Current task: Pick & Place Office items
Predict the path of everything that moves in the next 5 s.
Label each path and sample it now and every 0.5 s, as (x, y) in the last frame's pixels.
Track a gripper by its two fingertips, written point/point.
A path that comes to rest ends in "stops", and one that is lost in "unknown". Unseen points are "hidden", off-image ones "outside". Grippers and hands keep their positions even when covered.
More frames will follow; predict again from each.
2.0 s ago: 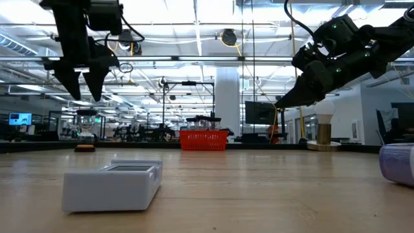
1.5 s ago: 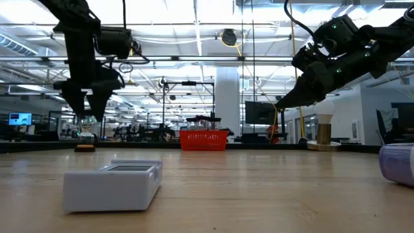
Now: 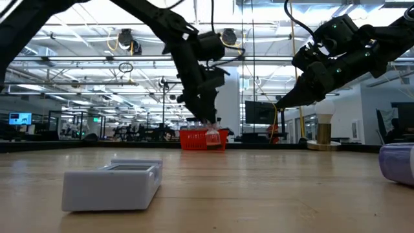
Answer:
hourglass with black caps: (212, 131) (212, 132) (212, 132) (212, 132) (212, 132) (210, 133) (210, 133) (214, 115) (216, 111) (216, 116) (217, 124)
robot's left gripper: (207, 123)/(214, 122) (205, 113)/(213, 112) (192, 93)/(193, 91) (173, 89)/(173, 88) (169, 95)/(169, 95) stops
robot's right gripper: (276, 105)/(276, 105) (276, 105)/(276, 105) (275, 108)/(276, 109) (249, 102)/(250, 103) (222, 98)/(231, 105) (209, 114)/(218, 117) (205, 118)/(212, 119) (208, 105)/(215, 106) (213, 99)/(221, 101) (214, 103)/(222, 104) (214, 114)/(222, 114)

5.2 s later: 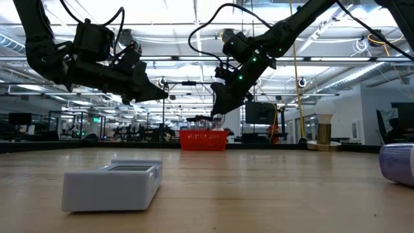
white digital timer: (113, 185) (113, 185) (113, 185) (113, 185) (113, 185) (113, 185) (113, 185) (115, 185) (122, 184) (94, 190) (48, 197)
robot's left gripper: (169, 95)/(169, 95) (169, 95)/(169, 94) (169, 95)/(169, 94) (169, 94)/(170, 94) (171, 87)/(172, 86) (197, 79)/(198, 78) (200, 56)/(201, 54) (180, 99)/(201, 83) (158, 161)/(216, 143) (113, 170)/(140, 161) (34, 132)/outside
robot's right gripper: (215, 114)/(223, 114) (214, 119)/(223, 119) (212, 100)/(223, 101) (238, 86)/(240, 87) (269, 87)/(269, 87) (272, 77)/(272, 77) (274, 74)/(274, 74) (279, 70)/(279, 70) (280, 66)/(280, 66) (279, 59)/(279, 59) (279, 59)/(279, 59)

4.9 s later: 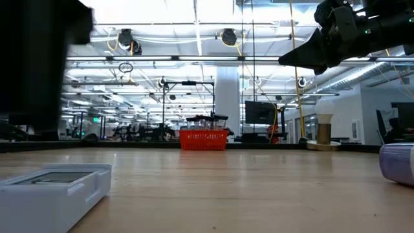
white digital timer: (49, 197) (47, 197) (49, 182) (31, 172) (27, 169) (31, 170) (30, 162) hidden hidden hidden hidden
robot's left gripper: (51, 124)/(23, 106) (56, 152)/(47, 153) (66, 179)/(64, 180) (22, 103)/(22, 103) (17, 117)/(43, 118) (2, 162)/(37, 175) (20, 168)/(25, 174) outside outside outside outside

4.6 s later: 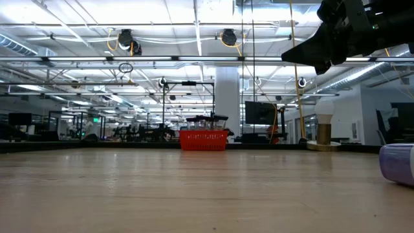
purple and white wall charger: (402, 164) (402, 164) (402, 164) (402, 164) (402, 164) (402, 164) (402, 164) (402, 164) (405, 165) (394, 164) (318, 136)
robot's left gripper: outside outside outside outside outside (14, 65)/(14, 65) (164, 77)/(164, 77) (177, 116)/(177, 116) (178, 123)/(178, 123) (178, 123)/(178, 122) (195, 93)/(197, 85)
robot's right gripper: (282, 55)/(282, 55) (282, 55)/(282, 55) (282, 55)/(282, 55) (282, 55)/(282, 55) (282, 55)/(282, 55) (285, 56)/(285, 56) (305, 84)/(305, 84) outside/(371, 122) outside/(367, 135) outside/(391, 153) (263, 116)/(259, 115)

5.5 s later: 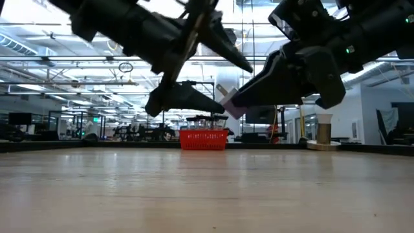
purple and white wall charger: (235, 103) (234, 98) (238, 111) (243, 124) (248, 139) (247, 148) stops
robot's left gripper: (225, 109)/(250, 70) (226, 112)/(247, 86) (226, 106)/(237, 92) (234, 116)/(245, 107) (244, 147)/(255, 144) (244, 146)/(258, 141) (239, 122)/(255, 116) (251, 107)/(253, 106) (201, 63)/(201, 62) (156, 81)/(156, 80) (160, 81)/(160, 81)
robot's right gripper: (234, 98)/(235, 95) (233, 90)/(233, 88) (248, 88)/(248, 81) (290, 79)/(288, 77) (299, 75)/(298, 75) (297, 72)/(297, 72) (299, 73)/(299, 73) (292, 80)/(292, 83) (285, 78)/(286, 83) (277, 88)/(277, 88) (243, 112)/(247, 116)

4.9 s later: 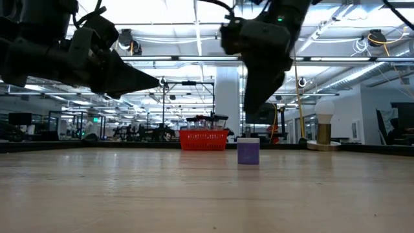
purple and white wall charger: (248, 151) (251, 151) (258, 151) (264, 151) (264, 150) (281, 132) (305, 104) hidden hidden hidden hidden
robot's right gripper: (247, 107)/(251, 111) (240, 130)/(243, 132) (253, 144)/(253, 144) (266, 147)/(269, 145) (256, 145)/(262, 145) (262, 137)/(268, 139) (331, 72)/(333, 80) outside outside outside outside

